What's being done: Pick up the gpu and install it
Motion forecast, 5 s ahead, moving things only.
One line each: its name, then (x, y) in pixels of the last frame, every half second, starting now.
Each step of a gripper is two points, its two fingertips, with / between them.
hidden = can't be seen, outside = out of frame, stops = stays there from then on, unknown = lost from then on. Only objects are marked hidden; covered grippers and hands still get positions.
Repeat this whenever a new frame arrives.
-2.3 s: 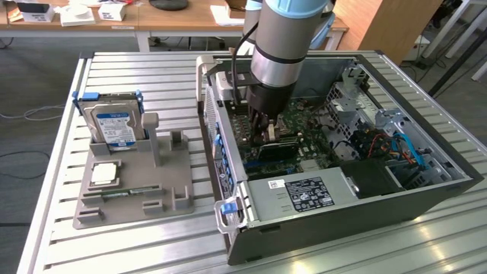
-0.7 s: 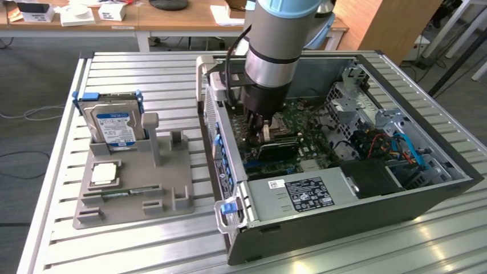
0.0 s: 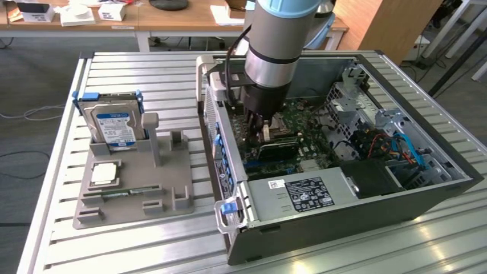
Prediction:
gripper: (250, 146)/(250, 146) (250, 146)/(250, 146) (250, 146)/(250, 146) (250, 143)/(251, 144) (251, 141)/(251, 141) (252, 140)/(252, 140) (252, 140)/(252, 140) (252, 140)/(252, 140) (252, 140)/(252, 140) (255, 139)/(255, 139) (261, 139)/(261, 139)

